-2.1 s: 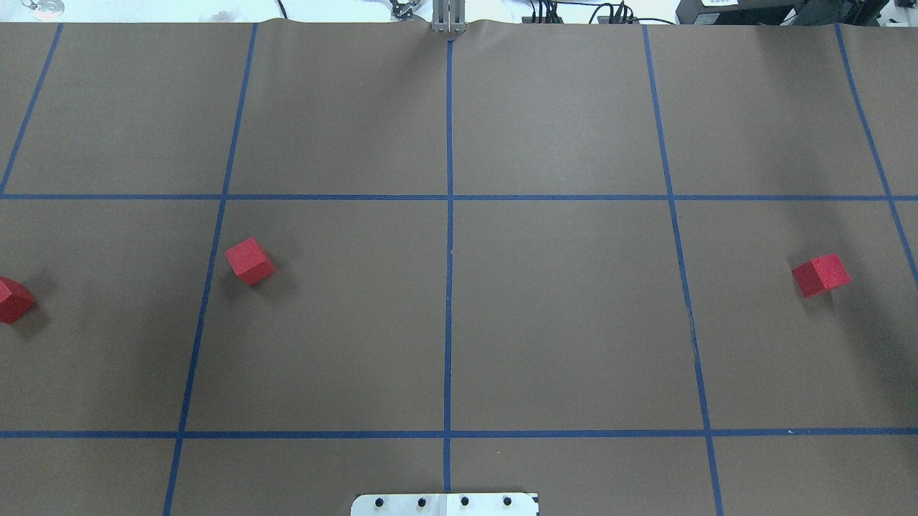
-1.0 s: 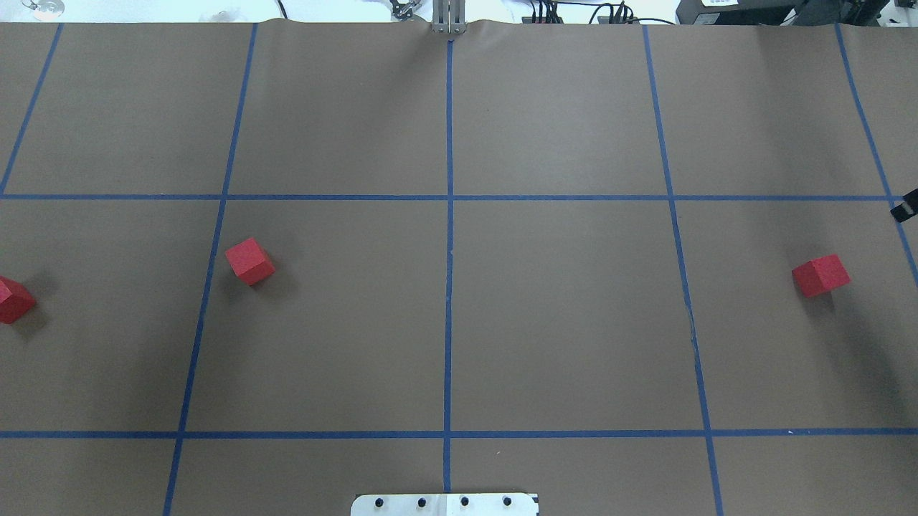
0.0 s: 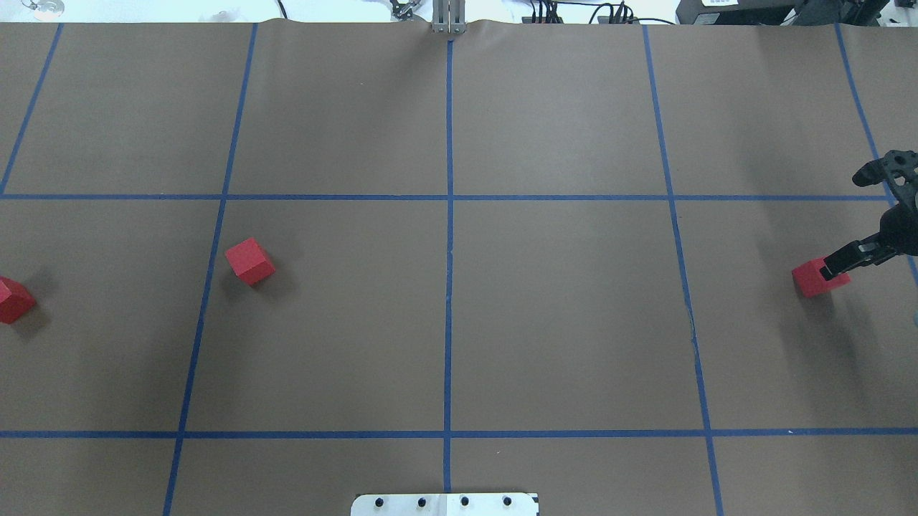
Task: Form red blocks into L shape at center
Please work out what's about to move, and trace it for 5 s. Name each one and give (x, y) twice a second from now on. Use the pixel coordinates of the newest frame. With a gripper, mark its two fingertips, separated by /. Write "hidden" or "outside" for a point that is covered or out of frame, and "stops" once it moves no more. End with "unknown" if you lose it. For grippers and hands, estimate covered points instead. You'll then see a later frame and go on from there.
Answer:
red block: (821, 275) (819, 275) (813, 274) (764, 245) (598, 227) (461, 258) (444, 279) (447, 288) stops
robot's left gripper: outside outside outside outside outside outside outside outside outside outside/(42, 190) (145, 245)/(201, 228)
robot's right gripper: (827, 275)/(873, 260) (799, 278)/(845, 270) (794, 278)/(822, 274) (755, 240)/(782, 239) (570, 224)/(600, 230) (441, 255)/(471, 262) (429, 276)/(460, 282) (434, 286)/(464, 291) (434, 293)/(464, 296) (418, 285)/(471, 289) (459, 252)/(514, 260)

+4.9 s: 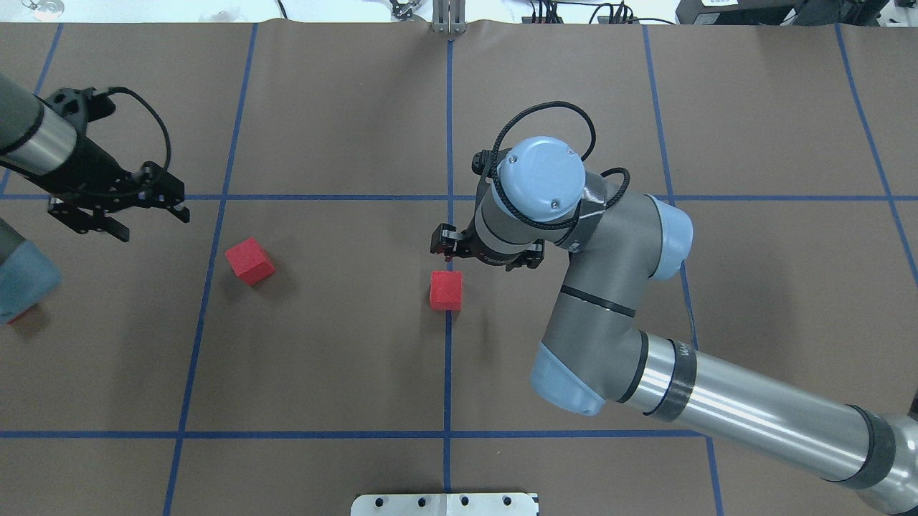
red block: (250, 261) (250, 261) (250, 261) (250, 261) (252, 260) (283, 250) (372, 217) (434, 206) (448, 230) (452, 243) (450, 250)
robot's left gripper: (125, 235)/(181, 218) (193, 268)/(247, 249) (223, 266)/(275, 245) (224, 266)/(275, 246) (227, 271)/(272, 251) (271, 262)/(299, 249) (365, 217)/(395, 211) (425, 211)/(455, 211) (439, 237)/(468, 239) (435, 249)/(465, 251) (435, 258)/(464, 261)
robot's right gripper: (449, 257)/(504, 265) (488, 243)/(543, 251) (498, 243)/(552, 249) (499, 242)/(553, 249) (501, 238)/(554, 245) (541, 216)/(595, 225) (610, 196)/(665, 203) stops

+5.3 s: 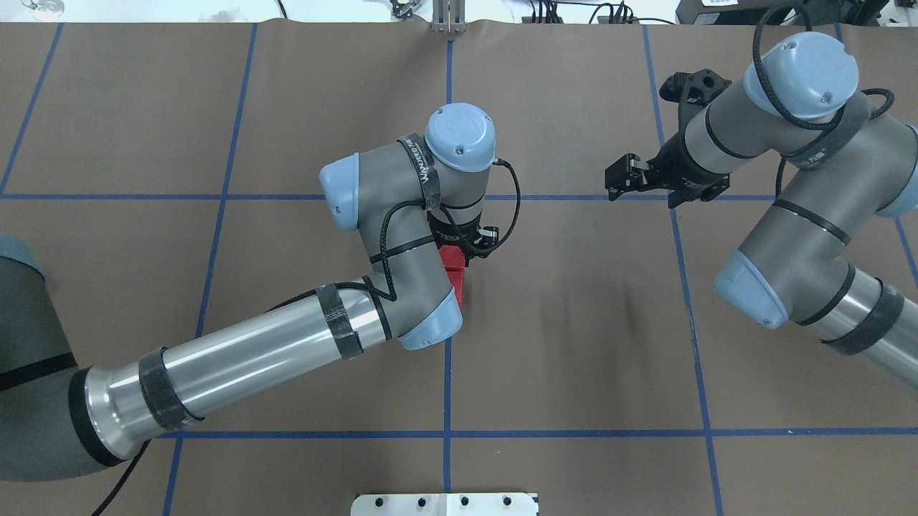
robot's left gripper: (434, 260)/(463, 263) (434, 261)/(463, 264) (433, 262)/(462, 265) (433, 263)/(462, 265) (426, 263)/(475, 265) (414, 248)/(469, 250) (275, 248)/(334, 254) (77, 238)/(130, 259) outside/(9, 287) outside/(4, 303) outside/(13, 307)
robot's right gripper: (612, 196)/(667, 202) (612, 196)/(666, 202) (612, 195)/(666, 202) (612, 195)/(666, 201) (610, 195)/(665, 201) (612, 193)/(666, 200) (623, 183)/(678, 191) stops

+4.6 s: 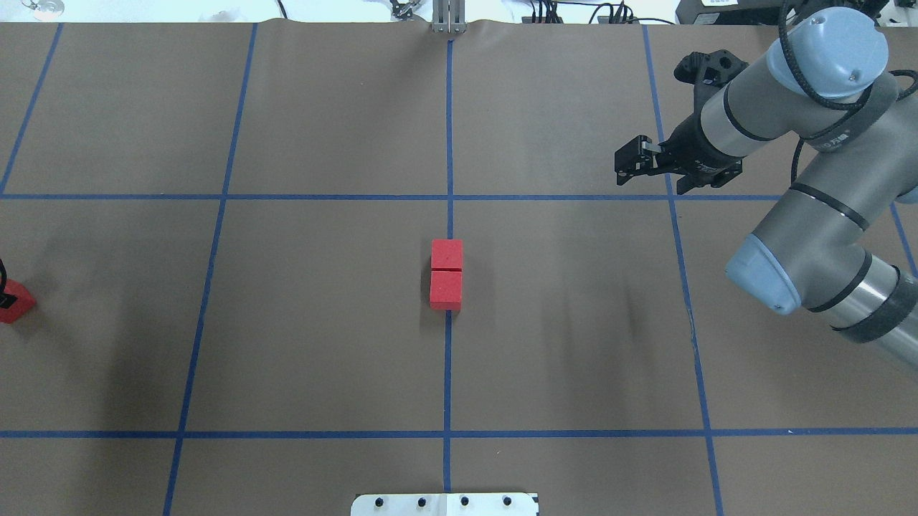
red block: (11, 300) (11, 300) (13, 298) (42, 267) (116, 242) (241, 249) (345, 269) (387, 263) (407, 257) (413, 256) (415, 255)
robot's left gripper: outside/(8, 304) outside/(14, 307) outside/(13, 305) (21, 259)/(45, 273) (88, 224)/(121, 227) (232, 255)/(265, 240) (334, 281)/(354, 255) (379, 274)/(385, 246) (398, 271)/(400, 243) (406, 270)/(408, 242) (407, 270)/(408, 242)
robot's right gripper: (620, 180)/(676, 188) (624, 182)/(679, 190) (679, 182)/(734, 187) (773, 183)/(827, 183) (801, 189)/(856, 185) (831, 193)/(886, 190) (854, 198)/(908, 194) stops

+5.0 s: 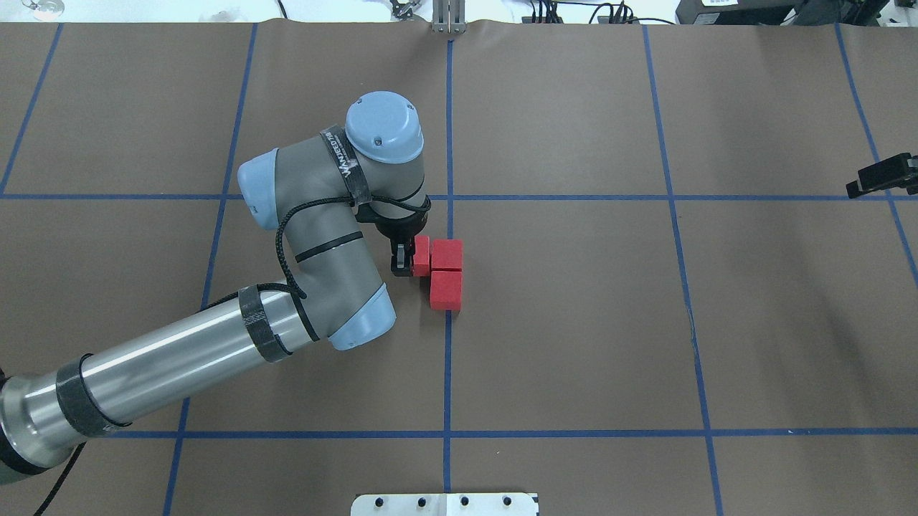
robot's left gripper: (407, 270)/(408, 242) (408, 271)/(409, 244) (409, 272)/(410, 245) (409, 275)/(410, 247) (409, 275)/(411, 248) (408, 273)/(410, 246) (409, 273)/(411, 246) (412, 283)/(414, 236) (408, 280)/(413, 231) (279, 322)/(317, 273) (86, 302)/(153, 277)
robot's right gripper: (852, 191)/(907, 187) (854, 189)/(909, 185) (856, 188)/(911, 184) (856, 188)/(911, 184) (856, 188)/(911, 184) (857, 187)/(912, 184) (857, 187)/(913, 183) (858, 185)/(914, 182) (859, 184)/(914, 180) (863, 185)/outside (886, 185)/outside

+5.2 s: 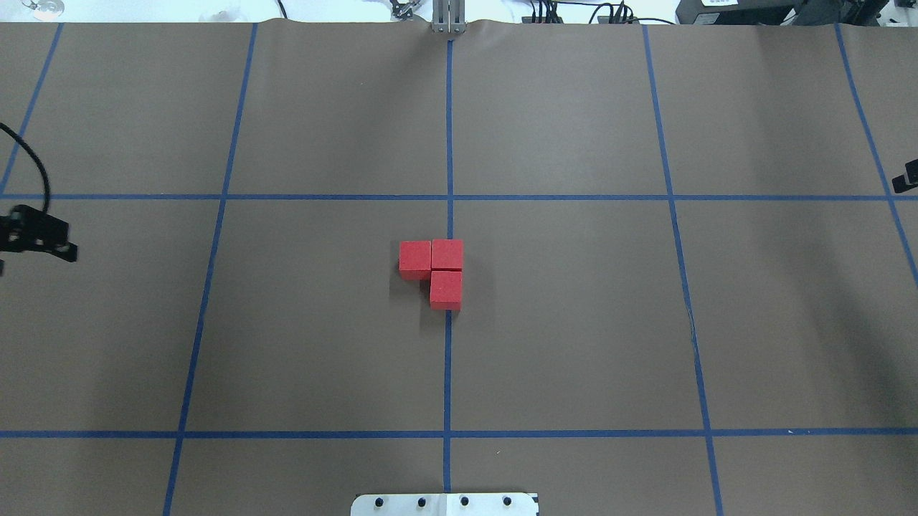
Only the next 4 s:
robot's left gripper: (9, 272)/(77, 258) outside outside outside stops
robot's right gripper: (899, 186)/outside outside outside outside outside outside outside stops

